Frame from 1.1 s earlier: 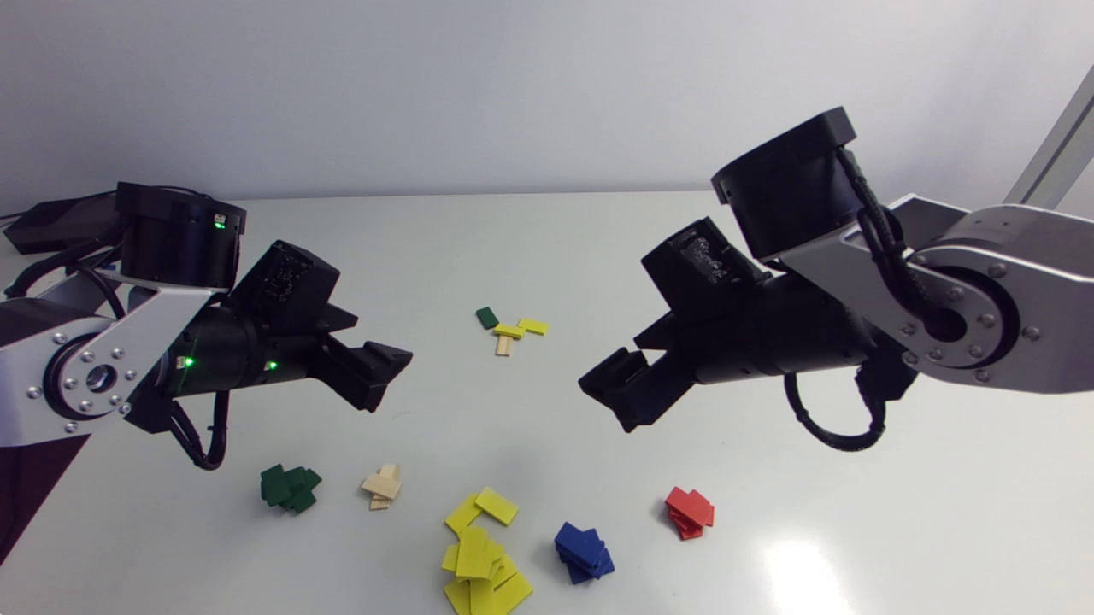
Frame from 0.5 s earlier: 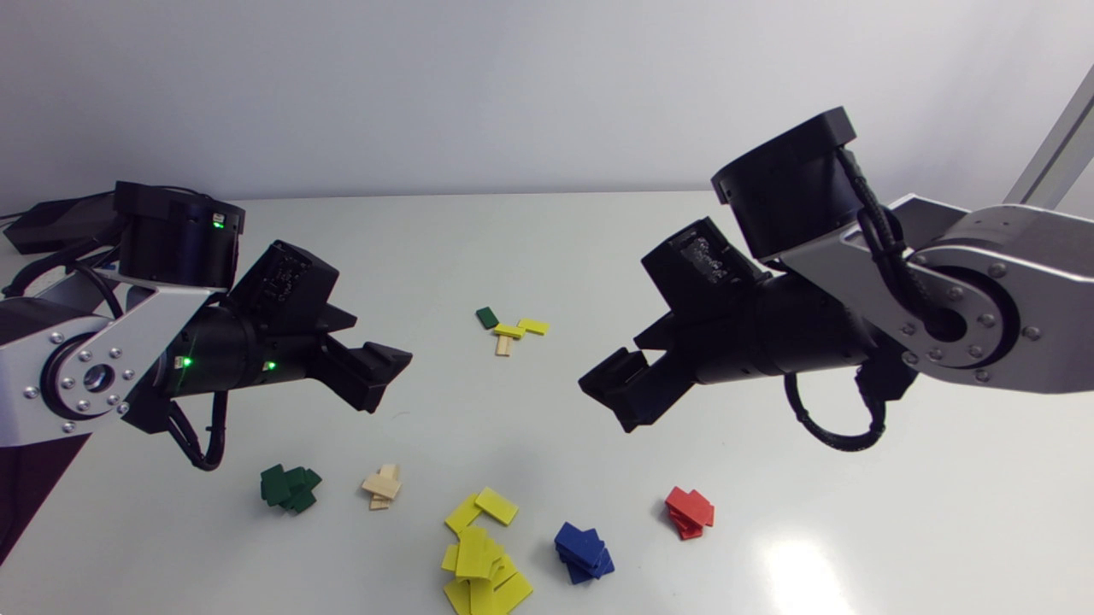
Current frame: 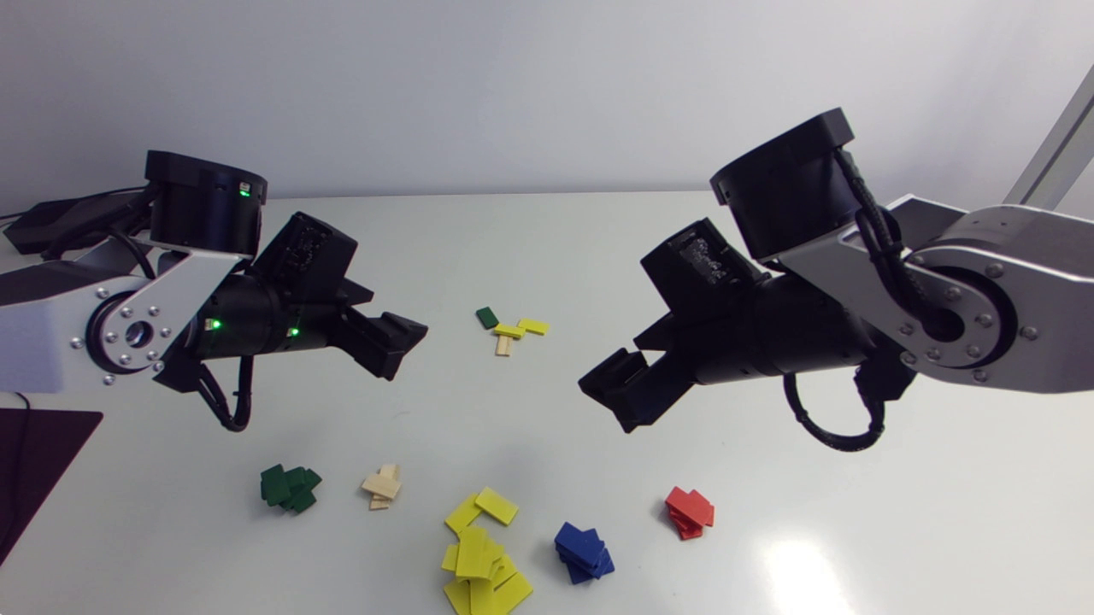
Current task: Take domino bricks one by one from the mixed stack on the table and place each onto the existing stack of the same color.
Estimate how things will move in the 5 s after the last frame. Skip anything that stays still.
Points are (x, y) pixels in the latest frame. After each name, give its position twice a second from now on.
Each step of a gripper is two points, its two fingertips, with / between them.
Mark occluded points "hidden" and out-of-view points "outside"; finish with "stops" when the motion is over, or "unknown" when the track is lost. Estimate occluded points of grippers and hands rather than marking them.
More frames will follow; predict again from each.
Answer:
robot's left gripper: (370, 301)/(427, 341) (433, 289)/(485, 328) (474, 301)/(521, 334) (483, 315)/(529, 343) (486, 317)/(534, 343) (487, 327)/(533, 351) (497, 331)/(534, 352) (501, 336)/(530, 352) (508, 332)/(540, 350) (515, 331)/(539, 344) (507, 320)/(530, 333)

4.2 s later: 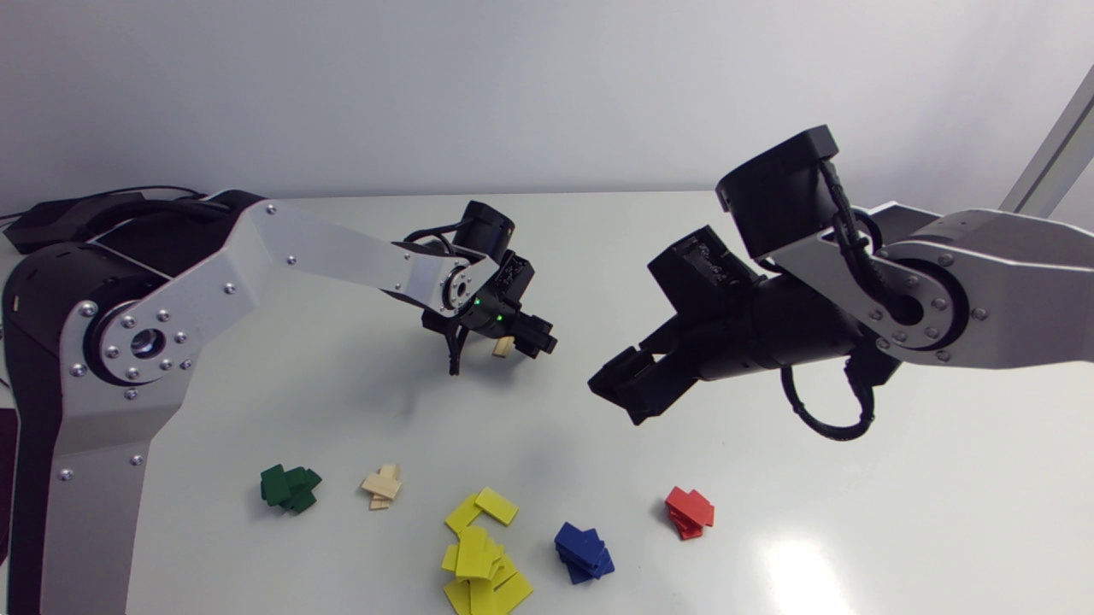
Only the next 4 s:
yellow domino brick: hidden hidden hidden (426, 422) (441, 533) (453, 550) (463, 559) stops
robot's left gripper: (510, 329)/(543, 347) (516, 331)/(538, 344) (492, 300)/(517, 316) (422, 413)/(440, 446) (438, 520)/(448, 568) (454, 549)/(462, 597) (460, 546)/(468, 594) (463, 546)/(471, 593) (462, 538)/(473, 603)

